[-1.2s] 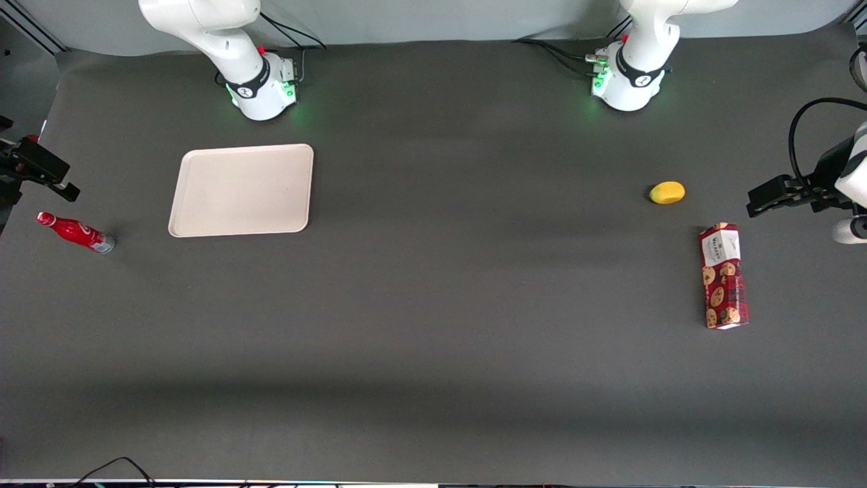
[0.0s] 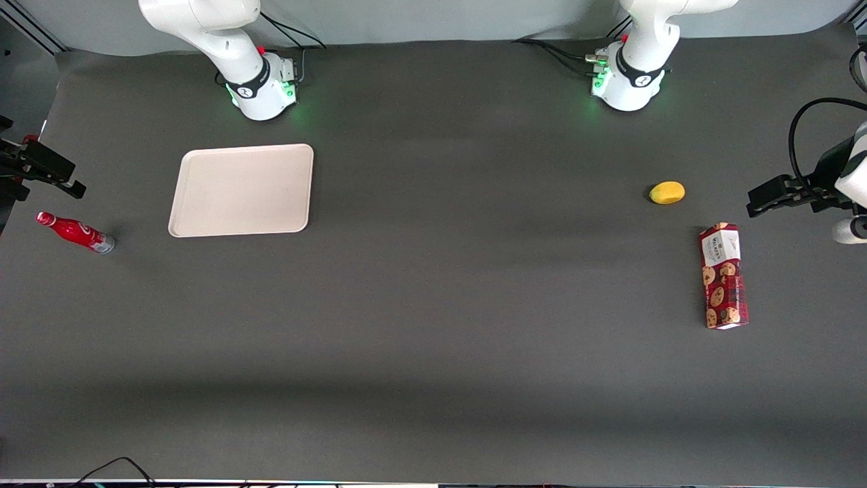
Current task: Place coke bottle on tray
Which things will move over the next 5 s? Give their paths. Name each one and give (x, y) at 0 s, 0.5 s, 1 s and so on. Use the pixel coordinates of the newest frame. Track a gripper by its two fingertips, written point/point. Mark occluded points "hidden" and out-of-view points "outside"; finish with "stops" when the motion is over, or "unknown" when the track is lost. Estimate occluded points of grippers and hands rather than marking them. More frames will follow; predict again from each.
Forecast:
gripper: (29, 195)/(80, 193) outside/(1, 176) outside/(15, 185) outside/(31, 183) (11, 193)/(45, 199) (21, 209)/(54, 214) (32, 214)/(64, 219) (36, 216)/(68, 221) (36, 220)/(68, 224) (40, 220)/(71, 225) (44, 220)/(73, 224)

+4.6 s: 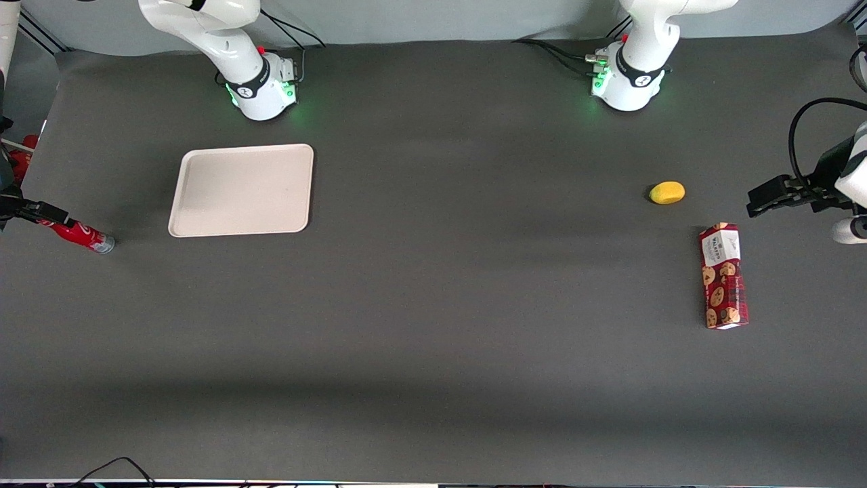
red coke bottle: (77, 233) (77, 233) (70, 229) (30, 207) (15, 184) (74, 177) (151, 193) (171, 194) stops
gripper: (41, 220)/(72, 224) (49, 221)/(72, 225) (55, 223)/(67, 225) (13, 218)/(27, 218) outside (51, 163)/(63, 165) (136, 180)/(147, 183) (155, 183)/(167, 186) (150, 184)/(166, 189) (100, 176)/(135, 184) (45, 169)/(88, 176)

